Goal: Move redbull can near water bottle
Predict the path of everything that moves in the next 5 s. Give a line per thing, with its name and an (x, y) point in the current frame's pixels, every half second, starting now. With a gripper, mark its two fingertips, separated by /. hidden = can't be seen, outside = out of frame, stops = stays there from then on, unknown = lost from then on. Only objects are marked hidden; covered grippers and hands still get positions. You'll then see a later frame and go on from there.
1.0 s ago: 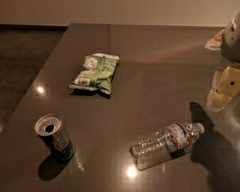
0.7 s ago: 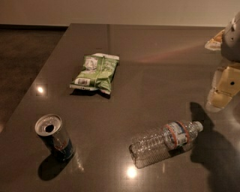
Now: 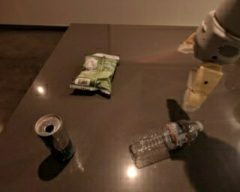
redbull can: (56, 138) (56, 138) (56, 138) (56, 138) (56, 138) (56, 138) (56, 138) (54, 135) (52, 131) (58, 121) (74, 97)
robot gripper: (179, 50)/(189, 110) (152, 59)/(168, 118) (124, 72)/(145, 133) (99, 86)/(122, 151) (79, 96)/(96, 166) (65, 98)/(76, 169) (57, 99)/(63, 168) (48, 115)/(52, 153) (45, 117)/(47, 142) (52, 106)/(53, 129) (70, 83)/(70, 103)

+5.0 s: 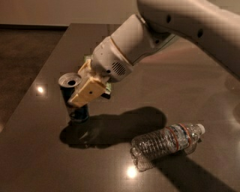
redbull can: (74, 97) (91, 88) (105, 87) (113, 86) (117, 86) (130, 91) (140, 93) (147, 93) (151, 96) (153, 100) (153, 103)
robot gripper: (70, 83)/(70, 103) (89, 73)/(87, 92) (103, 72)/(102, 91) (111, 72)/(110, 92) (115, 72)/(114, 92) (129, 78)/(126, 98) (140, 79)/(137, 100) (148, 80)/(144, 100) (152, 84)/(148, 102) (154, 87)/(149, 104) (153, 90)/(149, 107)

